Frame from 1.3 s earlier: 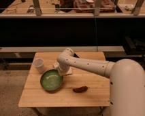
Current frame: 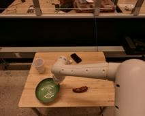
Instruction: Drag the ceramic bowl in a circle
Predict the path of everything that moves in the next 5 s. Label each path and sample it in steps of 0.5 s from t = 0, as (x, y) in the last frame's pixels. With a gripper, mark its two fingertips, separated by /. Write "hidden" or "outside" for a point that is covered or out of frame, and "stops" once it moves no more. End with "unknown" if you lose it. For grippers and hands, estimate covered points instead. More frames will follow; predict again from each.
green ceramic bowl: (48, 90) (47, 86) (52, 79) (54, 87) (56, 91) (47, 91) (47, 86) (51, 83) (53, 88) (49, 91) (46, 87)
robot's right gripper: (59, 82)/(58, 82) (58, 77)/(57, 78) (62, 73)/(61, 73) (64, 80)/(63, 80) (67, 83)/(66, 83) (58, 83)/(57, 83) (57, 79)/(57, 79) (63, 75)/(62, 75) (65, 81)/(64, 81) (61, 84)/(60, 84) (56, 81)/(55, 81)

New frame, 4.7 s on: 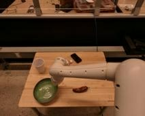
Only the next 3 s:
green ceramic bowl: (46, 91) (46, 85) (50, 80) (52, 84) (52, 91) (45, 89) (46, 85)
robot's right gripper: (57, 83)/(56, 83) (58, 78)/(57, 79) (61, 73)/(61, 74) (63, 80)/(62, 80) (64, 85)/(63, 85) (56, 83)/(55, 83) (59, 77)/(58, 77)

